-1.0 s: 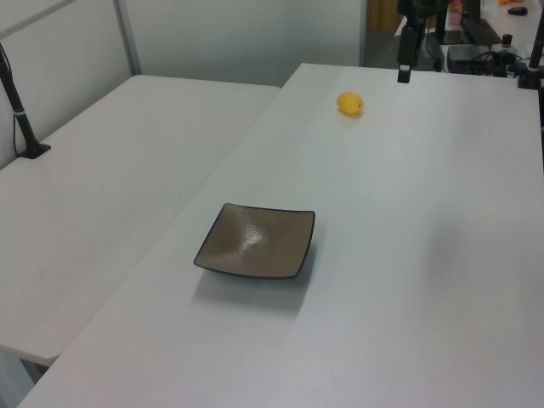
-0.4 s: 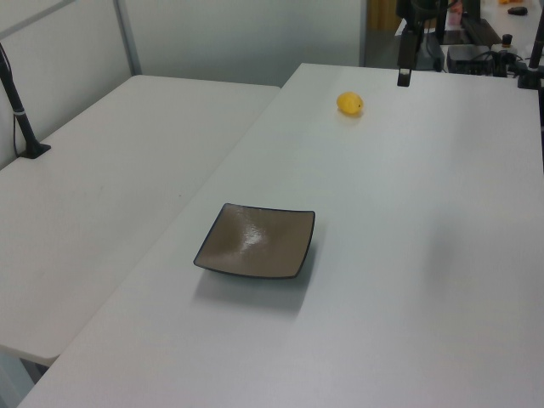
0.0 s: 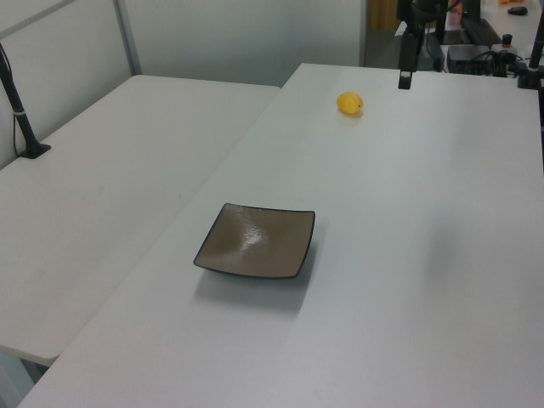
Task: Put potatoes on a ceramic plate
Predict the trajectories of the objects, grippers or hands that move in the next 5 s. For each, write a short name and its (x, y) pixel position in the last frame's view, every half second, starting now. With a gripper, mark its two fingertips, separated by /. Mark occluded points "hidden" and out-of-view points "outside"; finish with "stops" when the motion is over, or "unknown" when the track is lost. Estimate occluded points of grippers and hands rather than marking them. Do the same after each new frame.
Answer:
yellow potato: (349, 104) (349, 104) (349, 104) (349, 104) (349, 104) (349, 104) (349, 104) (350, 104) (347, 101) (331, 71) (318, 68)
gripper: (409, 73)/(403, 90) (410, 68)/(410, 84) (387, 44)/(371, 57) (364, 47)/(340, 53) (363, 72)/(338, 76) (367, 85)/(343, 91) (366, 95)/(342, 100) (360, 99)/(342, 104) (356, 98)/(340, 102) (338, 64)/(322, 68) (327, 62)/(311, 66)

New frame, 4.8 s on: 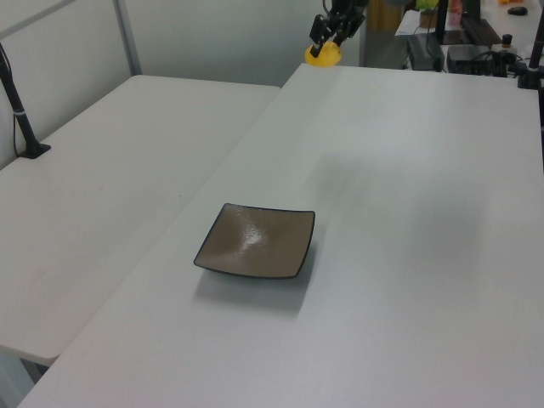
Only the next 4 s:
yellow potato: (323, 54) (311, 87) (271, 142) (254, 202) (255, 226) (258, 243) stops
gripper: (331, 53)/(313, 57) (318, 81)/(302, 85) (277, 133)/(264, 140) (256, 194)/(244, 205) (257, 232)/(246, 246) (259, 218)/(244, 239) (325, 128)/(307, 147) (405, 68)/(383, 82) (418, 69)/(404, 84)

